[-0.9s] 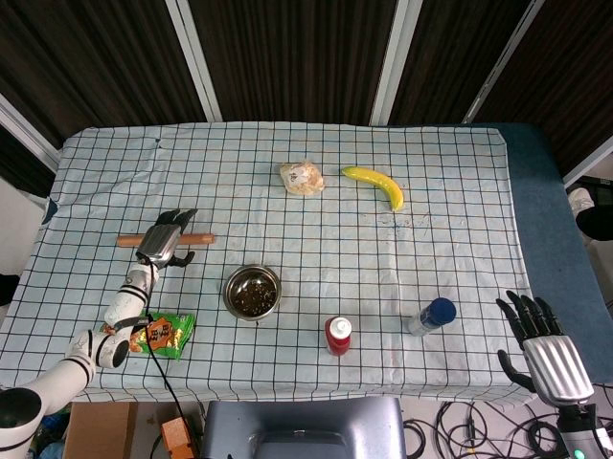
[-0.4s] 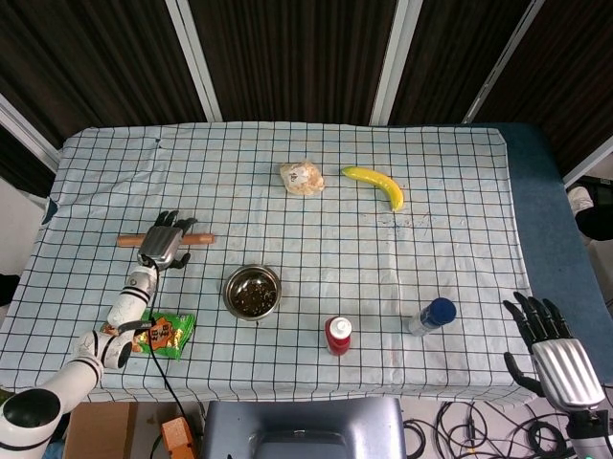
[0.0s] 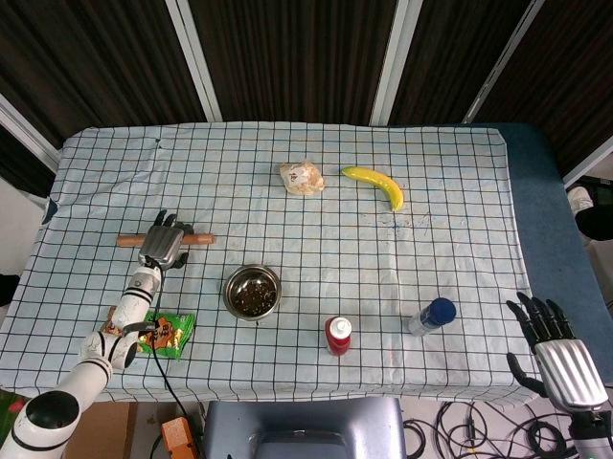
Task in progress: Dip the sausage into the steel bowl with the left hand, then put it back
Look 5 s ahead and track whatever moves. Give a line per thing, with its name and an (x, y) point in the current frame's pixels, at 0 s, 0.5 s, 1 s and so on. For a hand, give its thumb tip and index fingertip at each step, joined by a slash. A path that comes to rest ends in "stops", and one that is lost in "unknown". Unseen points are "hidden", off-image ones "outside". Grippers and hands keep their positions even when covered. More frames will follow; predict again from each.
sausage: (165, 240) (162, 246) (180, 231) (175, 232) (152, 243) (132, 243) (130, 229) (126, 230) (125, 229) (138, 230) (198, 249)
left robot hand: (187, 253)/(192, 229) (185, 250)/(186, 233) (198, 234)/(199, 220) (184, 233)/(173, 215) (157, 234)/(155, 225) (139, 226)/(145, 221) (146, 216)/(141, 214) (143, 206)/(137, 217) (137, 204)/(134, 219) (148, 208)/(146, 223) (214, 231)/(209, 244)

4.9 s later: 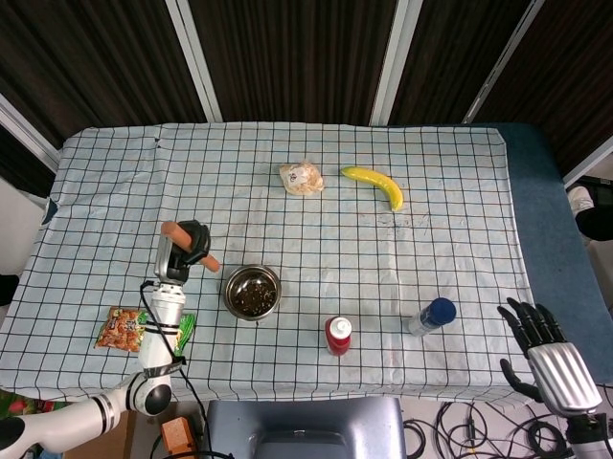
sausage: (190, 246) (231, 262) (239, 276) (239, 274) (243, 275) (243, 270) (190, 253) (148, 271) (150, 287) (161, 284) (171, 255)
left robot hand: (205, 228)/(201, 241) (249, 247)/(241, 258) (258, 262)/(248, 273) (257, 260)/(248, 271) (260, 261)/(250, 270) (260, 257)/(251, 267) (210, 246)/(202, 254) (176, 274)/(173, 267) (178, 294)/(178, 281) (181, 300)/(187, 269) (168, 303)/(178, 260)
right robot hand: (503, 360)/(498, 307) (510, 360)/(506, 307) (511, 362)/(508, 308) (512, 362)/(509, 308) (513, 361)/(510, 307) (515, 360)/(513, 307) (516, 361)/(514, 308) (512, 365)/(509, 312) stops

